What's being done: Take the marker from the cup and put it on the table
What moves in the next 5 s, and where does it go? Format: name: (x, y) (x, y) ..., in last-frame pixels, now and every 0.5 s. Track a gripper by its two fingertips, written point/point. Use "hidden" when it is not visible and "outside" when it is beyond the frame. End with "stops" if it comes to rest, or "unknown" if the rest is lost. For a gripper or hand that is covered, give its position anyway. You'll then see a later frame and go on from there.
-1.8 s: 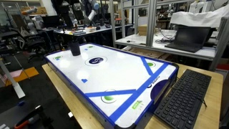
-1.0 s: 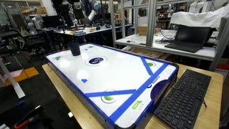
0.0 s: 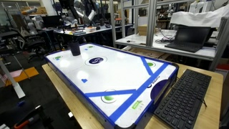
robot gripper: (63, 29)/(84, 25) (64, 30)/(84, 26) (64, 31)/(84, 27) (65, 32)/(84, 28) (68, 33)/(84, 29) (69, 35)/(83, 31) (68, 37)/(81, 33) (67, 38)/(80, 35) (67, 40)/(80, 37) (67, 42)/(80, 39) (68, 43)/(78, 40)

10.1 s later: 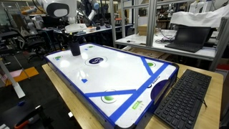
black and white marker: (74, 47) (74, 47) (74, 47) (74, 47) hidden hidden hidden (74, 43) (75, 38) (77, 34) (82, 45)
robot gripper: (70, 43)/(73, 42) (70, 43)/(73, 42) (69, 43)/(75, 42) (68, 44)/(77, 42) (70, 46)/(77, 45) (72, 48)/(77, 47) (72, 49)/(75, 48) (72, 43)/(74, 42) (72, 35)/(75, 35) (75, 31)/(77, 30) (80, 42)/(83, 41)

